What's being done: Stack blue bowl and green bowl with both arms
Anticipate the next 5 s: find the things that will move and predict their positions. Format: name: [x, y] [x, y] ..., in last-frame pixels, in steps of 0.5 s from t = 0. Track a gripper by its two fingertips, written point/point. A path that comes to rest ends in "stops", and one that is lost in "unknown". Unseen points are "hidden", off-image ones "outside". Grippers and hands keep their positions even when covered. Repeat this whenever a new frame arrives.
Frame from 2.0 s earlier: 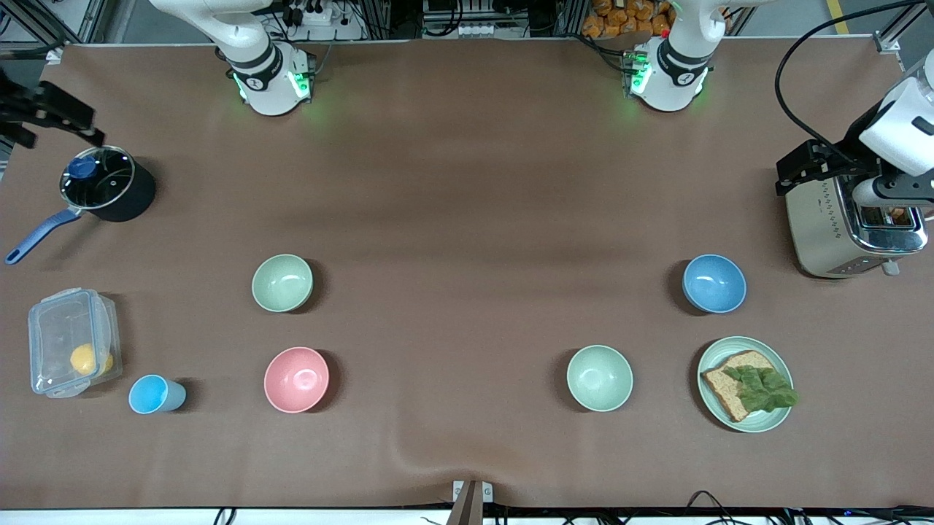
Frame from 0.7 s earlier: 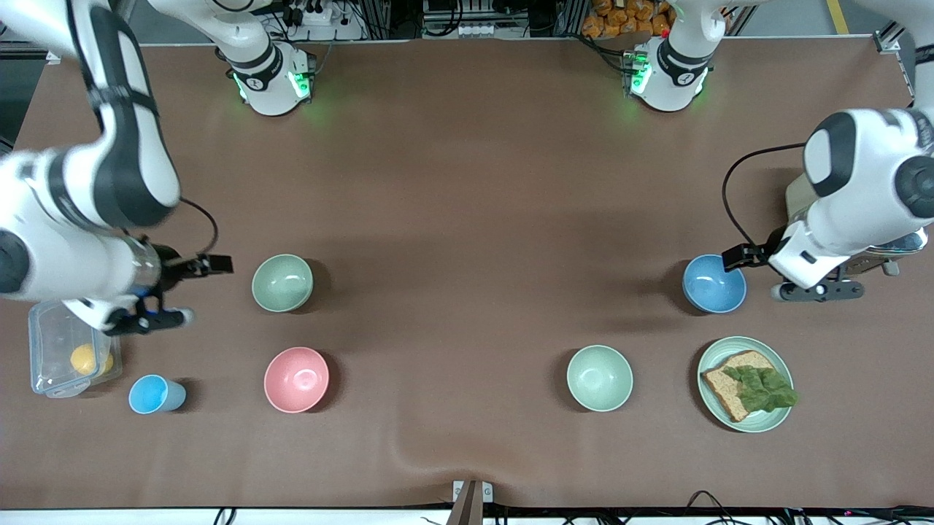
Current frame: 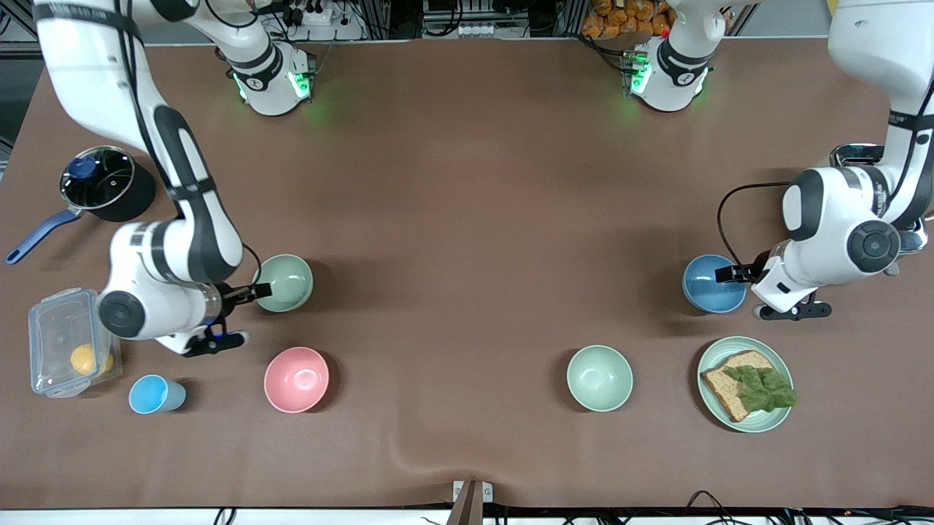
green bowl: [282, 283] [283, 283] [294, 283] [306, 283] [342, 274] [420, 258] [485, 254] [498, 255] stops
blue bowl: [714, 283] [714, 283] [714, 283] [714, 283] [712, 284] [710, 286] [703, 292] [674, 291] [641, 288] [615, 285] [579, 275]
robot's left gripper: [722, 279]/[762, 276] [722, 283]/[758, 281] [724, 284]/[754, 282] [727, 285]/[751, 284] [732, 286]/[744, 285] [737, 286]/[739, 286] [732, 290]/[734, 290] [706, 293]/[708, 293] [671, 290]/[673, 290] [647, 285]/[649, 285] [610, 273]/[612, 273]
robot's right gripper: [228, 300]/[266, 291] [238, 292]/[271, 281] [261, 287]/[276, 283] [271, 284]/[273, 283] [323, 275]/[325, 275] [395, 254]/[397, 254] [462, 247]/[464, 248] [484, 244]/[498, 248] [459, 241]/[492, 257] [446, 253]/[471, 283] [439, 267]/[461, 297]

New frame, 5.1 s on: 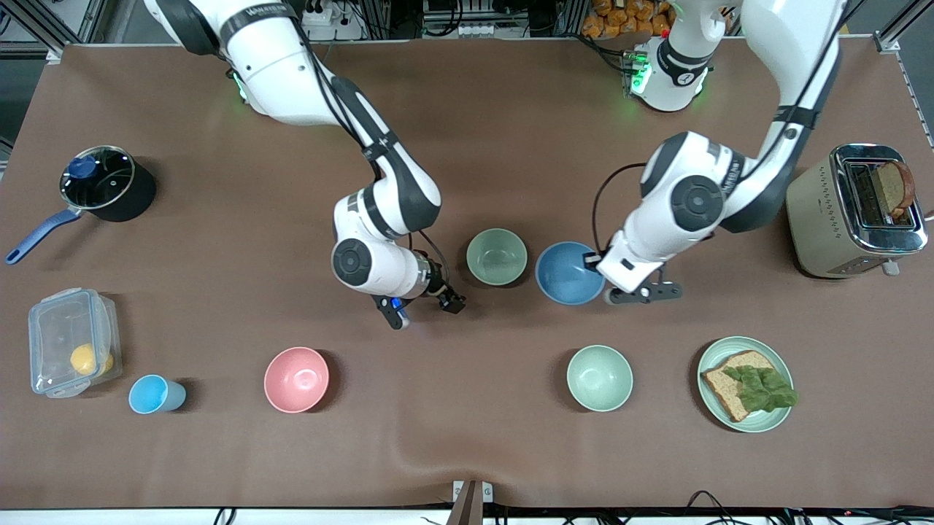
blue bowl: [571, 273] [544, 264] [517, 256] [500, 250] stops
robot's left gripper: [600, 270]/[602, 270] [566, 257]/[568, 257] [545, 250]/[547, 250] [530, 248]/[532, 248] [529, 249]/[531, 249] [526, 250]/[528, 250] [520, 255]/[535, 253] [517, 266]/[556, 262] [611, 254]/[658, 242] [720, 217]/[777, 206] [780, 209]/[839, 200]
robot's right gripper: [440, 269]/[463, 299] [445, 270]/[467, 298] [443, 271]/[465, 300] [439, 274]/[461, 303] [440, 276]/[461, 305] [440, 276]/[462, 304] [447, 270]/[469, 298] [440, 272]/[465, 298] [381, 285]/[416, 301] [308, 285]/[351, 290] [212, 266]/[263, 263]

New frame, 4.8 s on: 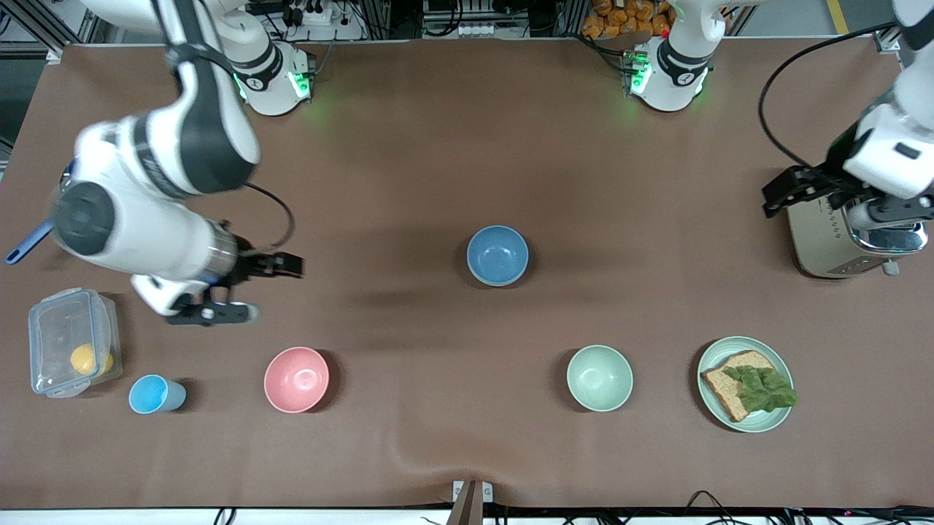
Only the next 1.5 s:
robot's left gripper: [767, 214]/[826, 206] [779, 201]/[839, 193] [774, 189]/[834, 181] [783, 187]/[844, 178]
robot's right gripper: [252, 276]/[300, 273] [165, 245]/[219, 239] [79, 192]/[135, 188] [69, 184]/[125, 187]

